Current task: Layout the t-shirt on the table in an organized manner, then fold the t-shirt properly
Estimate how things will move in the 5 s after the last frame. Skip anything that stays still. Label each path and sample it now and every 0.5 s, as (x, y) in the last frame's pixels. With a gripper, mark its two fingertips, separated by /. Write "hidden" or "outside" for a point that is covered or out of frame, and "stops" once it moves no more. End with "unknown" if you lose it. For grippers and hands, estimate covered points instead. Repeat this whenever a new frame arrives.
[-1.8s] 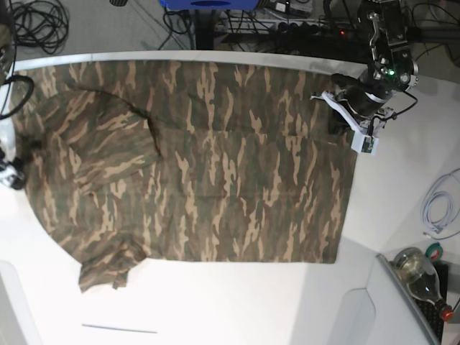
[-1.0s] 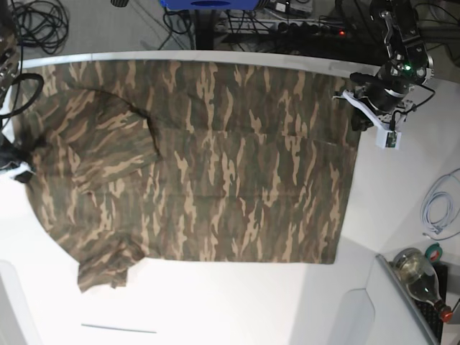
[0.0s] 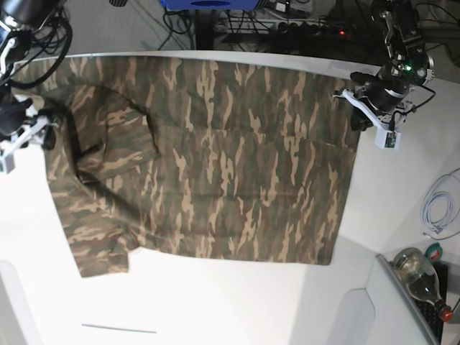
camouflage t-shirt: (192, 159) (193, 159) (194, 158) (195, 158) (196, 157) (197, 153) (200, 146) stops
robot's left gripper: (357, 129)/(357, 128) (378, 127)/(377, 127) (384, 125)/(384, 125) (373, 196)/(357, 197) (345, 196)/(328, 197) (347, 192)/(346, 192) (354, 156)/(353, 156) (370, 128)/(349, 125) (386, 183)/(364, 184) (373, 187)/(353, 193) (358, 196)/(357, 197)
robot's right gripper: (49, 151)/(27, 149) (67, 201)/(46, 193) (58, 194)/(57, 194) (51, 209)/(50, 209) (58, 206)/(57, 206) (59, 206)/(58, 206) (65, 199)/(63, 199) (71, 198)/(70, 198) (71, 200)/(70, 200) stops

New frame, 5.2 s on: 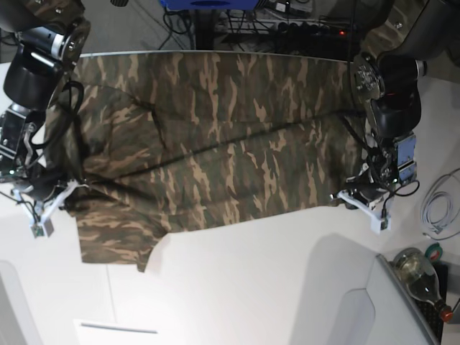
camouflage t-shirt: (201, 143) (192, 153) (191, 152) (186, 144) (179, 132) (178, 124) (177, 119) stops
robot's left gripper: (351, 206)/(350, 206) (348, 257)/(347, 257) (352, 270)/(351, 270) (350, 219)/(349, 220) (357, 202)/(356, 202) (360, 179)/(359, 179) (365, 152)/(364, 152) (352, 140)/(351, 140) (390, 153)/(360, 153) outside/(437, 127) outside/(439, 117)
robot's right gripper: (69, 210)/(68, 210) (48, 243)/(47, 243) (44, 236)/(43, 236) (42, 209)/(41, 209) (24, 193)/(23, 193) (28, 167)/(27, 167) (32, 142)/(31, 142) (40, 132)/(32, 132) (49, 173)/(17, 175) (81, 206)/(54, 203) (77, 197)/(70, 196)

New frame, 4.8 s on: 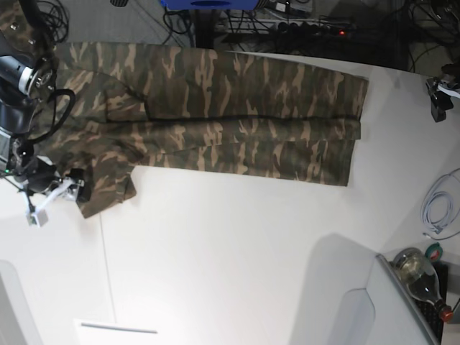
camouflage t-shirt: (177, 117) (177, 117) (180, 114) (181, 112) (181, 112) (181, 112) (181, 112) (181, 112) (180, 112) (185, 115) (195, 119)
robot's left gripper: outside/(439, 118) outside/(434, 113) (458, 110)/(431, 117) (443, 126)/(414, 130) (449, 127)/(420, 130) (424, 122)/(405, 123) (394, 139)/(377, 136) (375, 145)/(349, 145) (355, 140)/(332, 142) (362, 151)/(360, 151) (328, 145)/(326, 144)
robot's right gripper: (85, 202)/(59, 198) (70, 198)/(69, 198) (57, 151)/(57, 151) (75, 91)/(74, 91) (79, 78)/(64, 78) (83, 109)/(83, 109) (77, 122)/(76, 122) (77, 120)/(76, 120) (76, 118)/(75, 118) (75, 129)/(74, 129) (77, 127)/(76, 127)

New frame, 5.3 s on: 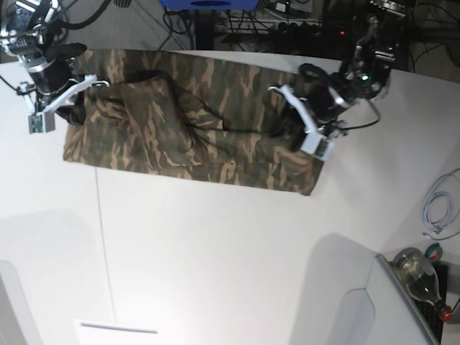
robot's left gripper: (277, 138)/(275, 137) (235, 151)/(233, 150) (234, 149)/(232, 148) (243, 152)/(227, 143) (196, 157)/(177, 142) (154, 182)/(134, 165) (366, 142)/(366, 142) (457, 108)/(457, 108) (447, 90)/(447, 90) stops
robot's right gripper: (77, 127)/(76, 127) (77, 125)/(76, 125) (77, 126)/(76, 126) (77, 126)/(76, 126) (77, 126)/(76, 126) (78, 127)/(77, 127) (190, 81)/(162, 95) (234, 85)/(210, 98) (222, 91)/(210, 97) (218, 88)/(218, 88) (218, 76)/(217, 76)

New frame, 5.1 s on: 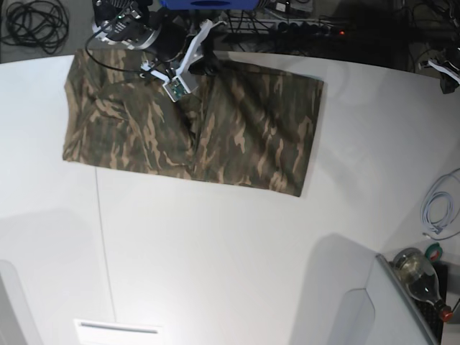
robot's left gripper: (447, 91)/(447, 91) (447, 90)/(447, 90) (447, 90)/(447, 90) (448, 91)/(448, 91) (448, 91)/(447, 91) (388, 97)/(388, 97) (315, 100)/(315, 100) (312, 100)/(312, 100) (315, 96)/(315, 96) (318, 96)/(318, 96) (373, 116)/(373, 116)
robot's right gripper: (217, 76)/(217, 77) (231, 72)/(206, 84) (219, 79)/(218, 79) (230, 73)/(229, 74) (218, 68)/(201, 75) (198, 158)/(175, 172) (204, 172)/(184, 184) (199, 172)/(198, 172) (185, 174)/(183, 175) (189, 166)/(170, 176) (70, 158)/(41, 147)

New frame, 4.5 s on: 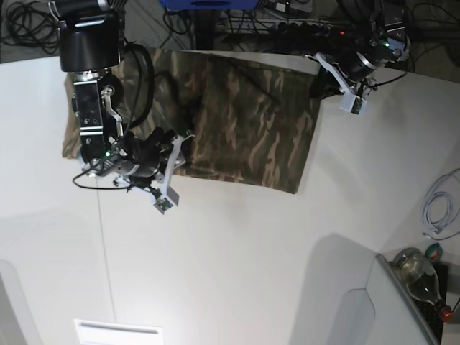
camouflage t-shirt: (190, 117) (193, 116) (194, 115) (191, 115) (174, 125) (157, 135) (168, 136) (186, 135) (187, 135) (194, 135) (206, 135)
robot's left gripper: (317, 96)/(317, 96) (370, 114)/(370, 114) (374, 144)/(374, 144) (318, 140)/(318, 140) (291, 141)/(291, 141) (241, 139)/(241, 139) (231, 141)/(231, 141) (234, 141)/(233, 141) (259, 143)/(259, 143) (365, 124)/(365, 124) (402, 104)/(402, 104)
robot's right gripper: (188, 168)/(173, 176) (83, 164)/(51, 156) (67, 114)/(46, 103) (117, 117)/(94, 111) (96, 124)/(95, 124) (85, 161)/(84, 161) (147, 159)/(145, 159) (182, 151)/(180, 151) (204, 153)/(177, 155) (240, 149)/(210, 160) (289, 131)/(259, 148)

